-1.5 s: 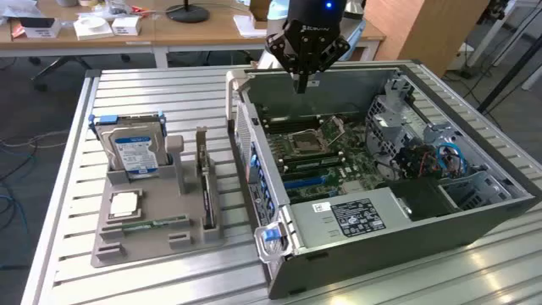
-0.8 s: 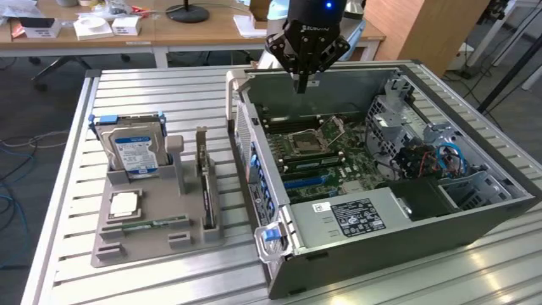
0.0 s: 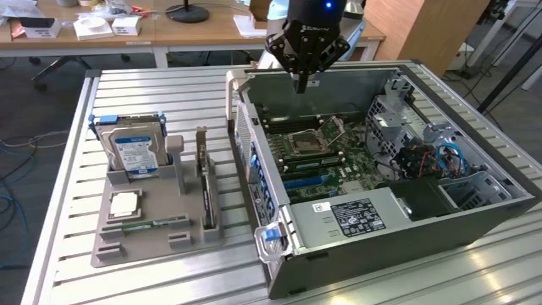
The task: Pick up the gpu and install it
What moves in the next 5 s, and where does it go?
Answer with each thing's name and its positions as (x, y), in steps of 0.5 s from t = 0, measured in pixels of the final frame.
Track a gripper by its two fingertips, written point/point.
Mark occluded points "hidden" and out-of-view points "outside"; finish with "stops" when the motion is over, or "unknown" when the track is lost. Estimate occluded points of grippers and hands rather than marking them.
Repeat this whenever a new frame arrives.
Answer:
gripper: (298, 90)/(298, 90) (294, 90)/(293, 90) (286, 91)/(286, 91) (277, 92)/(277, 92) (266, 92)/(266, 92) (257, 93)/(257, 93) (246, 94)/(246, 94) (235, 95)/(235, 95) (225, 96)/(225, 96) (216, 97)/(216, 97) (209, 98)/(209, 98)

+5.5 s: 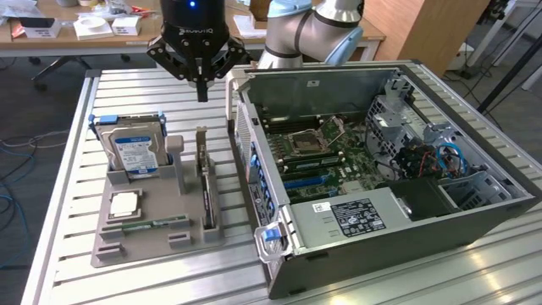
gripper: (202, 99)/(202, 99) (202, 99)/(202, 99) (201, 100)/(200, 100) (198, 103)/(198, 103) (198, 108)/(198, 108) (198, 111)/(198, 111) (197, 115)/(197, 115) (197, 120)/(197, 120) (197, 124)/(196, 124) stops

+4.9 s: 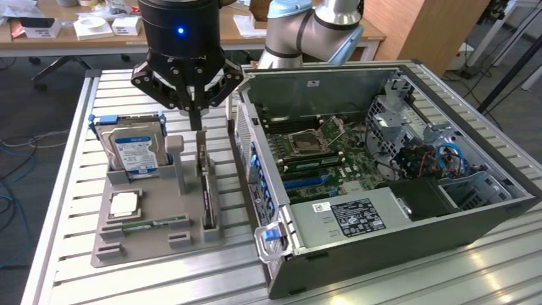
gripper: (196, 127)/(196, 127) (196, 127)/(196, 127) (196, 127)/(196, 127) (201, 127)/(191, 127) (206, 126)/(185, 127) (207, 127)/(184, 128) (208, 132)/(185, 133) (208, 136)/(186, 138) (208, 140)/(186, 142) (209, 143)/(187, 145) (209, 146)/(187, 148)

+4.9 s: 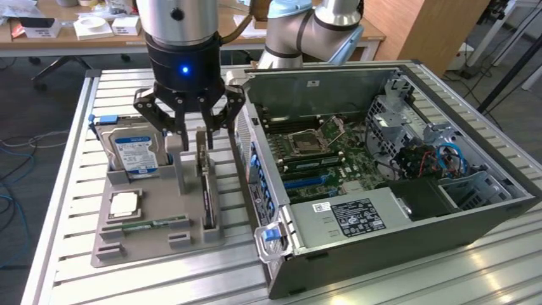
gripper: (209, 146)/(187, 147) (209, 149)/(187, 151) (209, 153)/(188, 154) (209, 156)/(189, 158) (210, 160)/(189, 162) (210, 163)/(190, 165) (210, 166)/(190, 168) (210, 169)/(190, 171) (210, 172)/(191, 174) (210, 175)/(191, 177) (211, 177)/(192, 179)

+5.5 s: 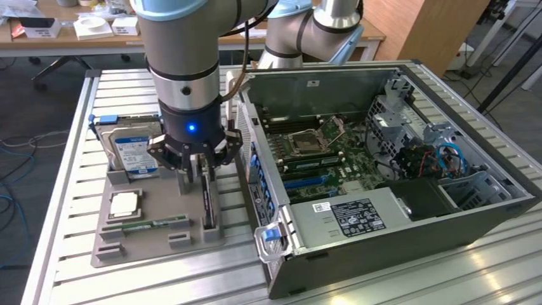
gripper: (211, 178)/(192, 180) (211, 178)/(192, 180) (213, 179)/(194, 181) (214, 180)/(195, 182) (214, 183)/(195, 185) (214, 184)/(195, 186) (214, 186)/(196, 188) (214, 188)/(196, 190) stops

